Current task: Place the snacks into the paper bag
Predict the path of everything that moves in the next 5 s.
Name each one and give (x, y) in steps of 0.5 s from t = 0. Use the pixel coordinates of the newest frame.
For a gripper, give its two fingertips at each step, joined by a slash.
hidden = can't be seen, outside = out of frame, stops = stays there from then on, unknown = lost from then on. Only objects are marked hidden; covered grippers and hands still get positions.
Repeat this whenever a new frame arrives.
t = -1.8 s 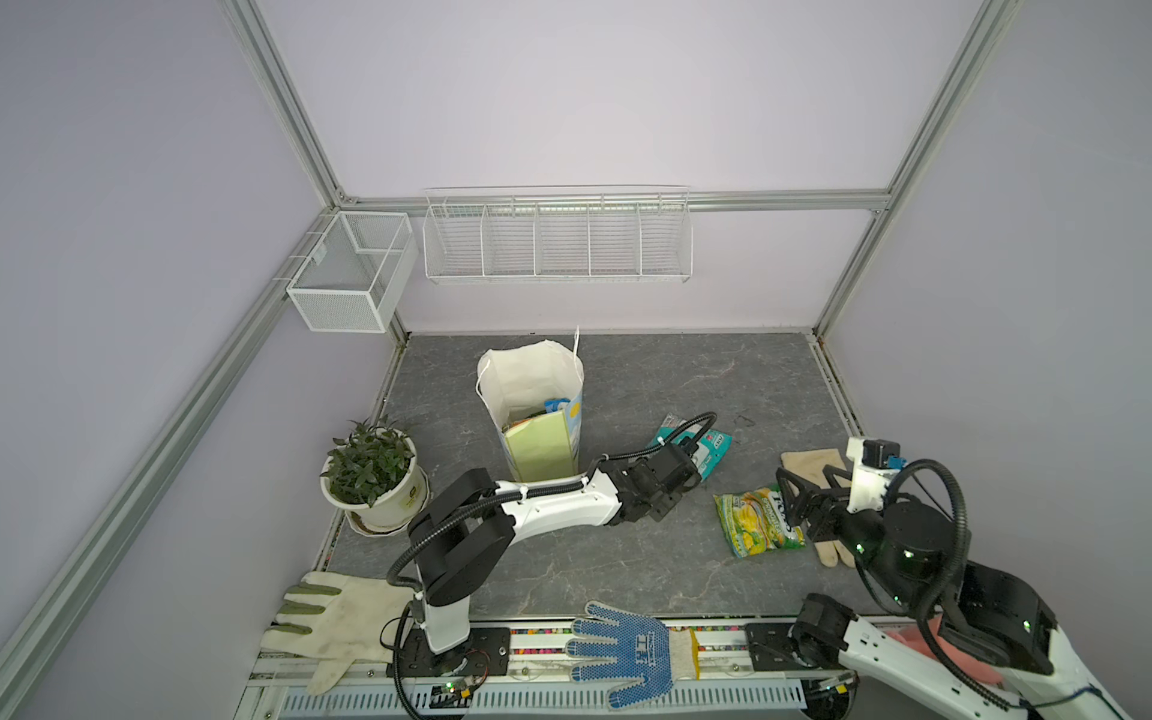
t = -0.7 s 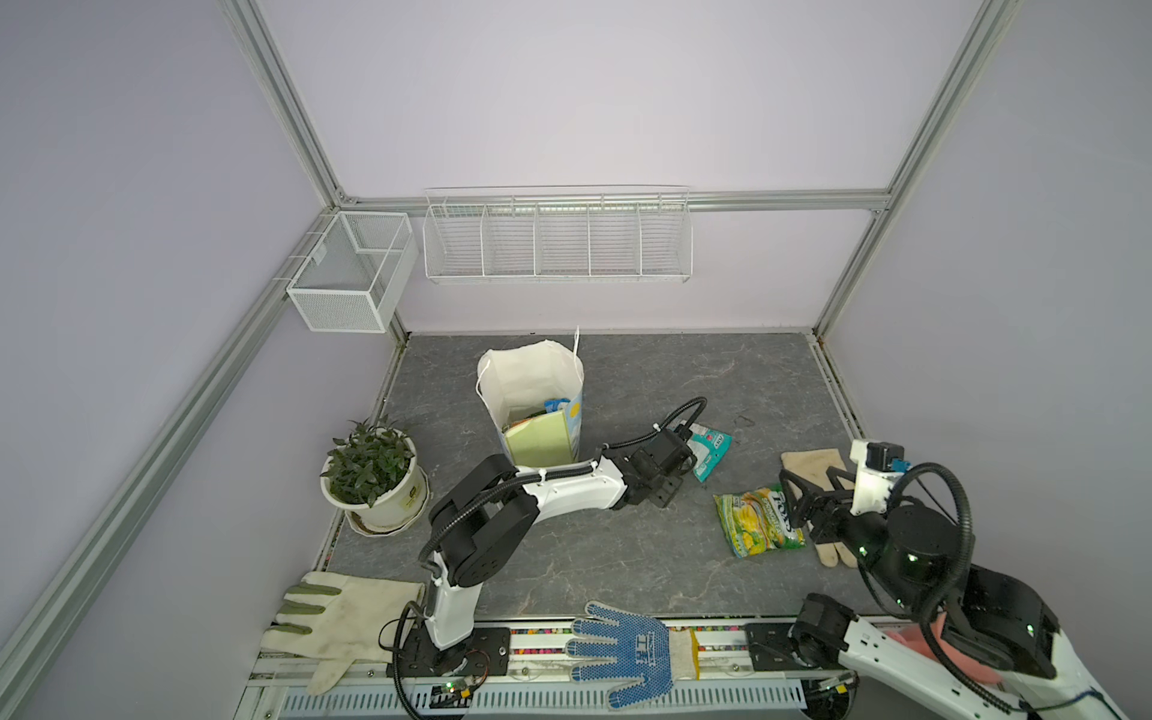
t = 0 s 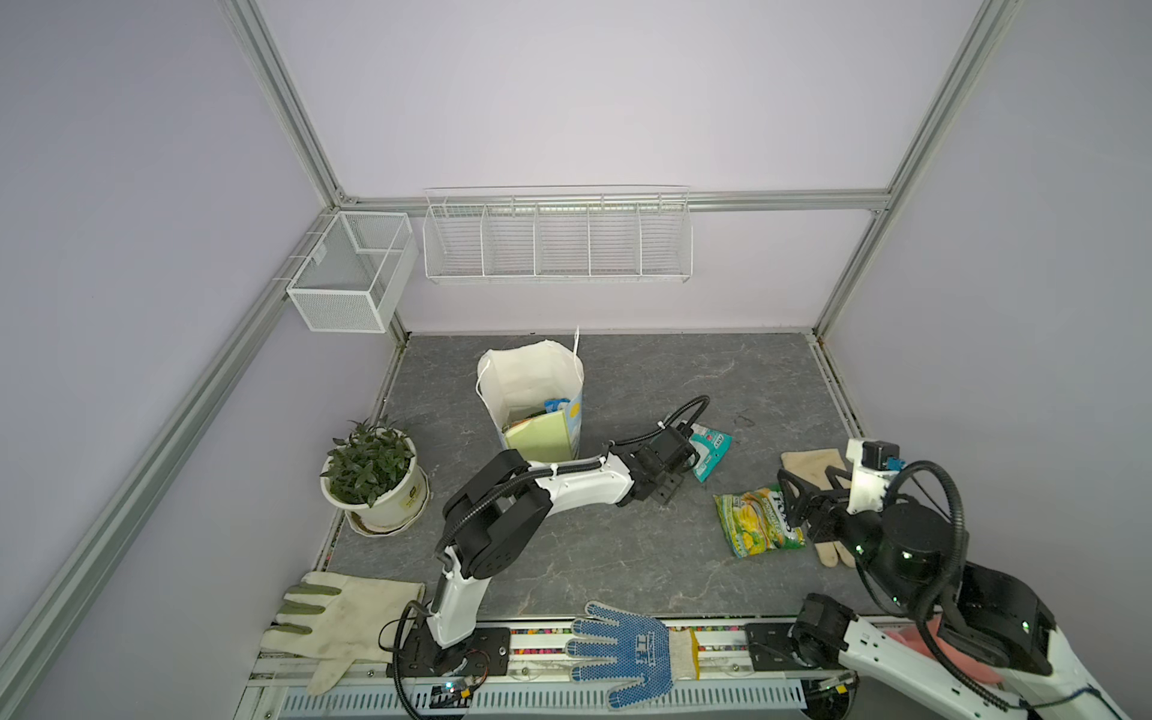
brown snack bar: hidden hidden hidden hidden hidden hidden hidden hidden (674, 419) (662, 408) (642, 396)
robot's left gripper: (648, 462)/(673, 482) (653, 465)/(666, 476) (656, 467)/(664, 473) (659, 467)/(662, 469) (660, 466)/(661, 467) (662, 460)/(663, 461) (665, 449)/(667, 450) (669, 437)/(670, 438) (663, 424)/(665, 425) (652, 415)/(654, 416) (635, 407)/(637, 408)

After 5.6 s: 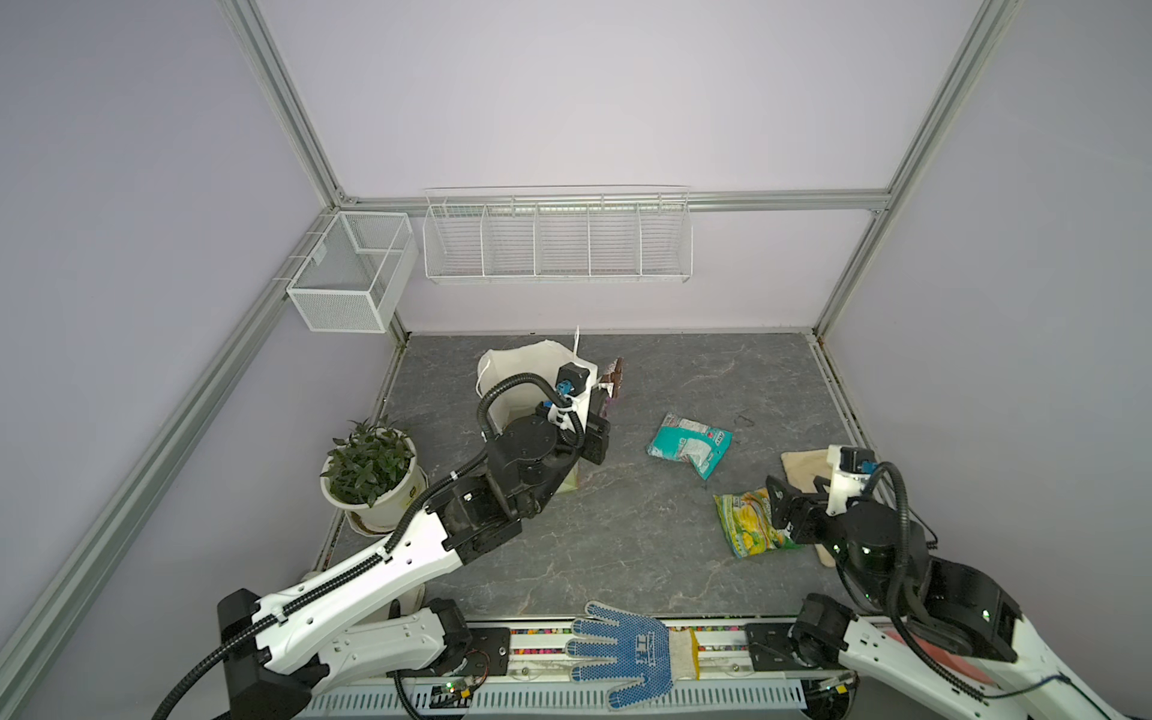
brown snack bar: (612, 383) (574, 373) (533, 364) (524, 364) (522, 365) (522, 367) hidden hidden hidden hidden hidden
robot's left gripper: (603, 388)/(605, 389) (567, 378)/(569, 379) (530, 369)/(532, 370) (517, 367)/(519, 367) (518, 369)/(520, 369) (512, 370)/(526, 369) (509, 369)/(535, 369) (528, 372)/(553, 376) (591, 409)/(617, 422) (616, 474)/(641, 490) (611, 487)/(635, 501)
robot's right gripper: (770, 477)/(814, 479) (767, 477)/(812, 479) (760, 475)/(805, 477) (756, 473)/(800, 474) (756, 472)/(800, 474) (755, 473)/(799, 474) (754, 473)/(798, 474) (748, 472)/(792, 474) (731, 474)/(773, 479) (722, 480)/(762, 494) (728, 481)/(763, 501)

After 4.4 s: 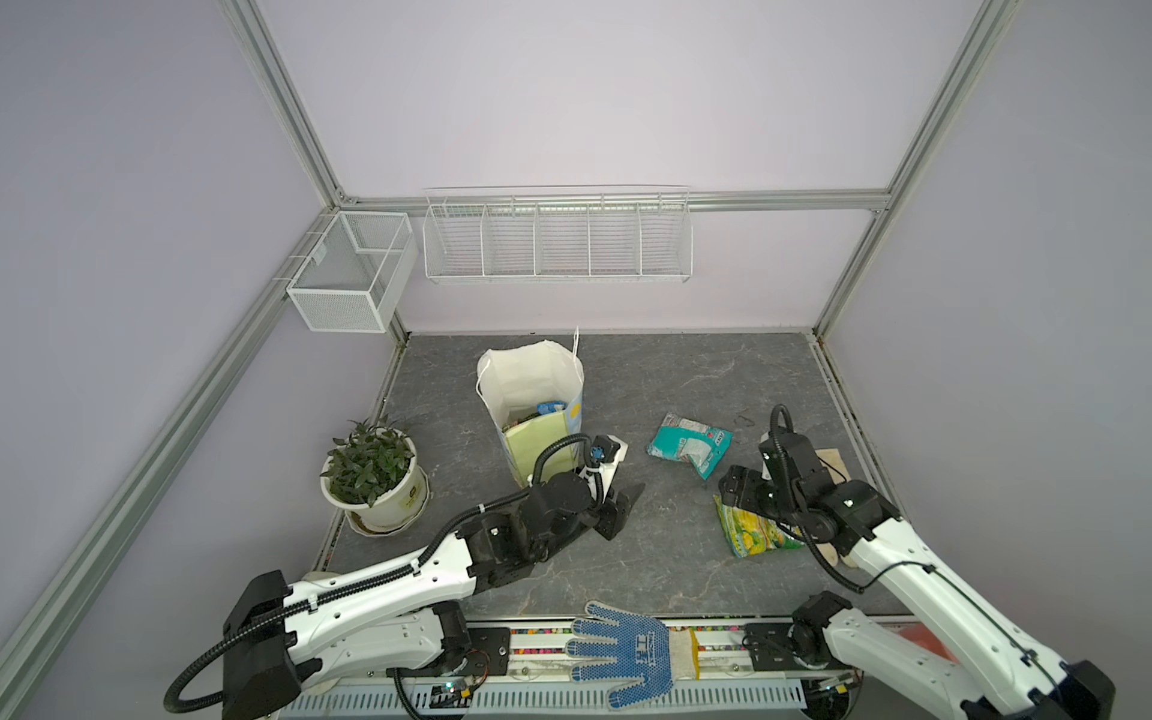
robot's left gripper: (617, 469)/(642, 485) (612, 486)/(636, 500) stops
robot's right gripper: (721, 479)/(760, 492) (725, 479)/(761, 497) (744, 488)/(775, 515) (757, 493)/(787, 524) (759, 503)/(789, 535) (757, 506)/(785, 540) (754, 505)/(783, 542) (758, 512)/(776, 535) (753, 503)/(780, 540) (749, 508)/(776, 547) (757, 515)/(771, 537)

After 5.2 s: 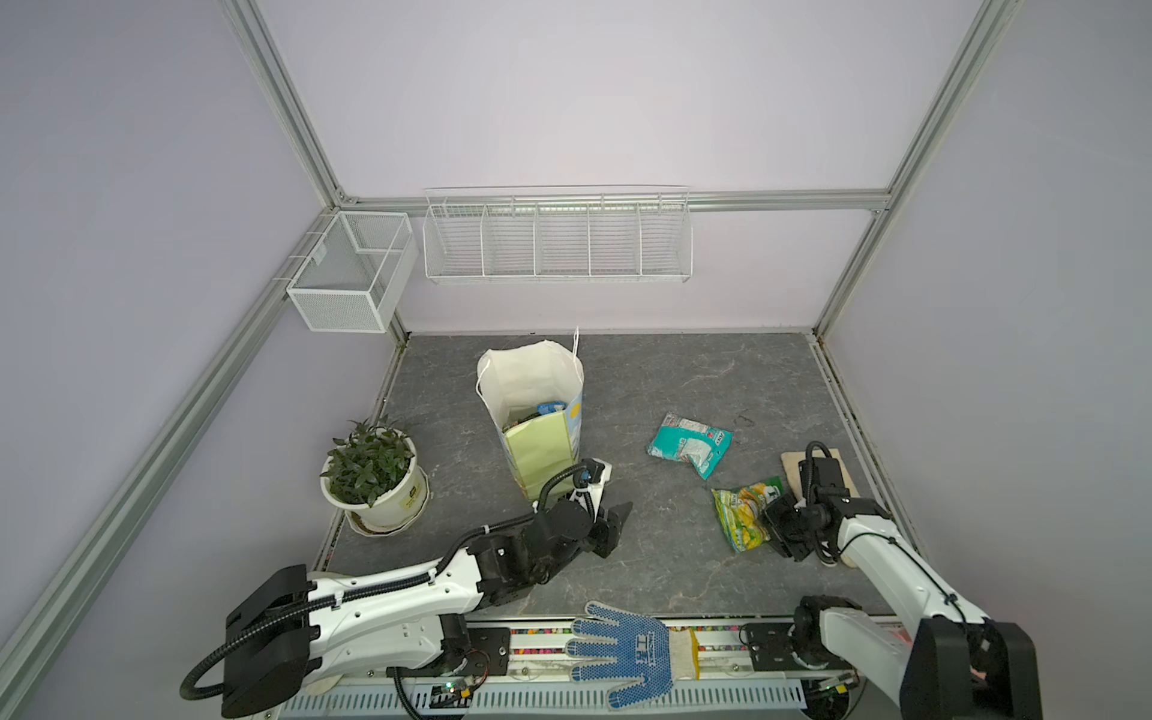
green and yellow candy packet: (752, 515) (754, 515) (757, 514) (760, 510) (761, 497) (761, 479) (752, 465) (732, 449) (709, 433) (691, 419) (676, 401)
robot's left gripper: (606, 493)/(630, 505) (605, 493)/(629, 505) (605, 493)/(629, 505) (602, 497)/(626, 510) (600, 501)/(624, 513) (598, 510)/(621, 521) (600, 515)/(624, 526) (600, 519)/(623, 530) (598, 521)/(621, 533) (592, 523)/(615, 534) (586, 524)/(609, 535)
robot's right gripper: (759, 518)/(770, 533) (763, 520)/(767, 527) (767, 520)/(770, 524) (773, 512)/(775, 515) (775, 499)/(777, 501) (773, 481)/(775, 483) (765, 468)/(768, 470) (743, 452)/(745, 453) (719, 437)/(722, 438) (700, 423)/(703, 424) (687, 409)/(690, 409)

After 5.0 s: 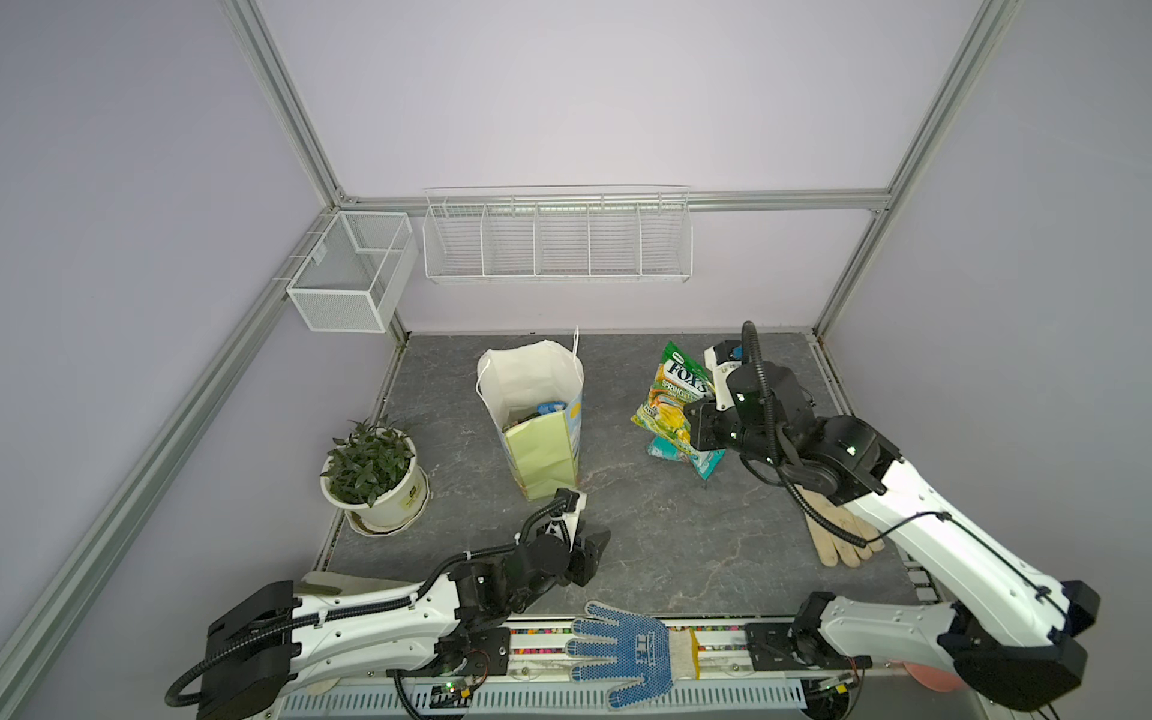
green and yellow candy packet: (675, 400) (655, 381) (627, 365) (605, 354) (582, 341) (565, 333) (554, 329) (545, 331) (536, 333) (531, 339) (532, 344)
robot's left gripper: (585, 524)/(608, 535) (575, 523)/(598, 534) (564, 528)/(586, 538) (560, 529)/(583, 538) (555, 528)/(577, 538) stops
robot's right gripper: (686, 408)/(689, 408) (668, 393)/(671, 392) (637, 377)/(640, 376) (617, 367)/(621, 366) (594, 356)/(598, 355) (577, 346)/(581, 345) (566, 344)/(570, 343) (556, 343)/(560, 342) (548, 343)/(551, 342) (543, 350)/(546, 349) (542, 351)/(546, 350)

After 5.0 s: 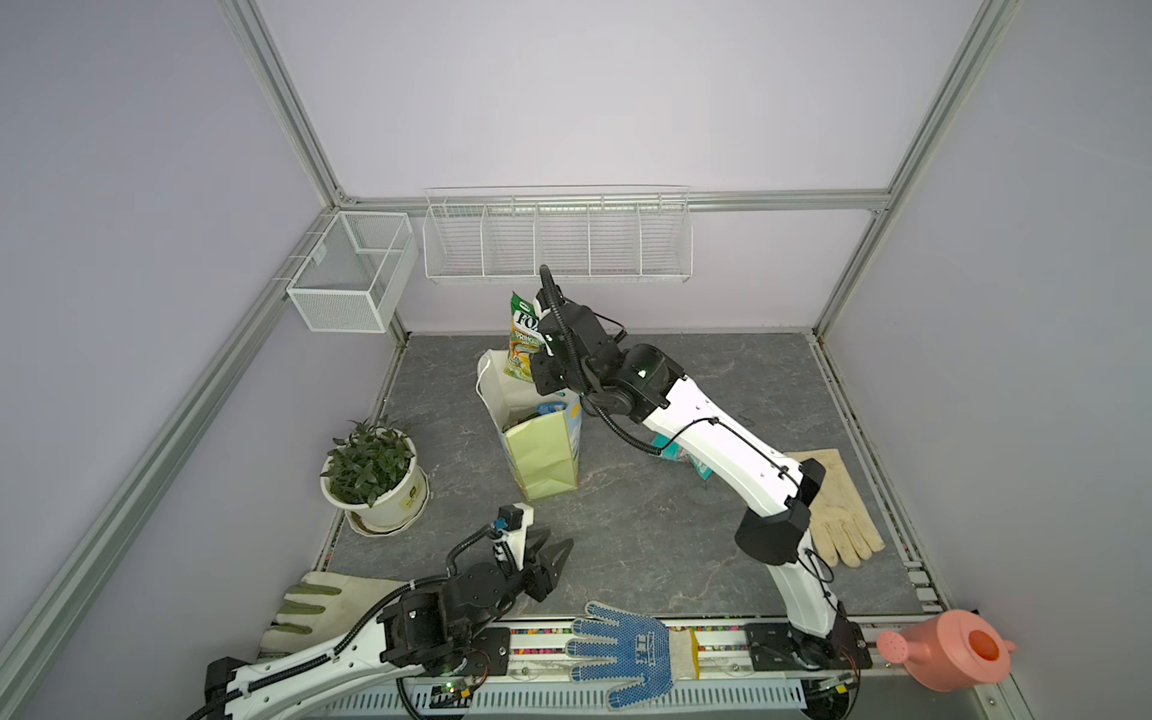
green and yellow candy packet: (531, 340) (551, 400) stops
robot's left gripper: (551, 532)/(572, 542) (551, 532)/(572, 543) (550, 534)/(572, 544) (555, 534)/(578, 545) (559, 533)/(582, 545) (568, 524)/(592, 537) (587, 512)/(611, 526) (610, 503)/(635, 518) (630, 491)/(655, 508) (650, 482)/(676, 500) (663, 470)/(689, 488)
robot's right gripper: (542, 351)/(546, 350) (537, 350)/(549, 346) (521, 361)/(548, 351) (524, 368)/(573, 347) (537, 382)/(585, 359) (585, 386)/(630, 366) (629, 394)/(674, 376) (678, 395)/(725, 383) (715, 409)/(763, 402) (746, 427)/(796, 427) (753, 443)/(802, 445)

